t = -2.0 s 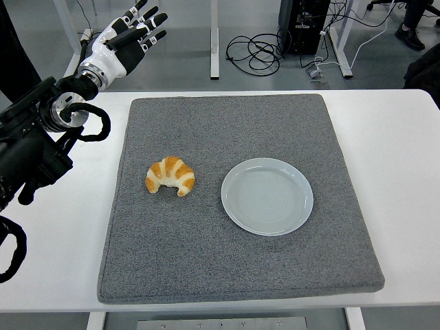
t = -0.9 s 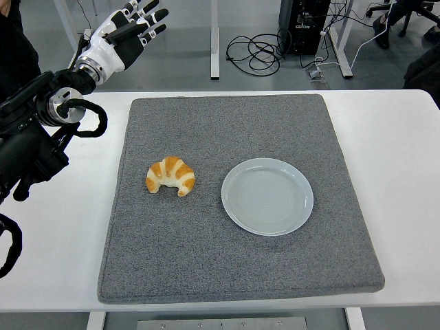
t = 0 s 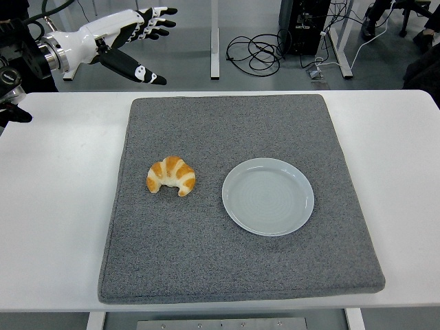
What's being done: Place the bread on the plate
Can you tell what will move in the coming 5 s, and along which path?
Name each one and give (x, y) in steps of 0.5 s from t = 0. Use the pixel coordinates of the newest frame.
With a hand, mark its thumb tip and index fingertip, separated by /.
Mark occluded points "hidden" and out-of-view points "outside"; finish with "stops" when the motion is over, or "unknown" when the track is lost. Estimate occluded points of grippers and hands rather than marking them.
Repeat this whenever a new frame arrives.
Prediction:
croissant bread: (170, 175) (170, 175) (170, 175) (170, 175) (170, 175) (170, 175) (171, 175) (171, 174) (171, 176) (171, 172) (174, 127)
white and black robot hand: (165, 82)/(176, 11) (160, 147)/(199, 87) (156, 170)/(197, 117) (167, 185)/(207, 135) (170, 189)/(209, 141) (165, 192)/(204, 146) (170, 190)/(206, 144) (171, 190)/(203, 152) (172, 193)/(199, 161) (174, 187)/(195, 168) (177, 142)/(200, 124)

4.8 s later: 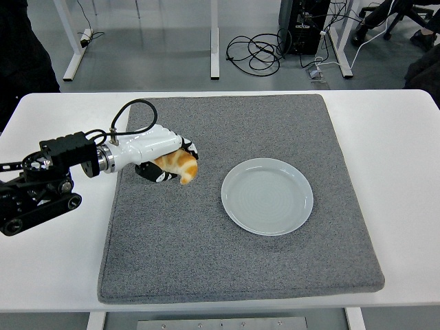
croissant bread: (174, 161) (175, 74) (174, 63) (187, 75) (270, 129) (307, 164) (290, 171) (274, 178) (260, 189) stops
white and black robot hand: (176, 175)/(197, 157) (179, 91)/(203, 71) (178, 80)/(203, 60) (190, 90)/(214, 71) (268, 140)/(297, 127) (302, 173)/(333, 162) (286, 179)/(315, 168) (270, 187)/(297, 176) (258, 197)/(282, 186) (259, 200)/(284, 189) (262, 203)/(304, 177)

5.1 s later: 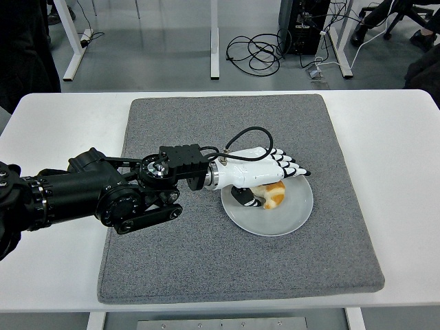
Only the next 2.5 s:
white and black robot hand: (263, 204)/(309, 174) (264, 189)/(323, 155) (259, 131)/(308, 69) (220, 61)/(219, 1) (193, 38)/(166, 5) (202, 51)/(174, 24)

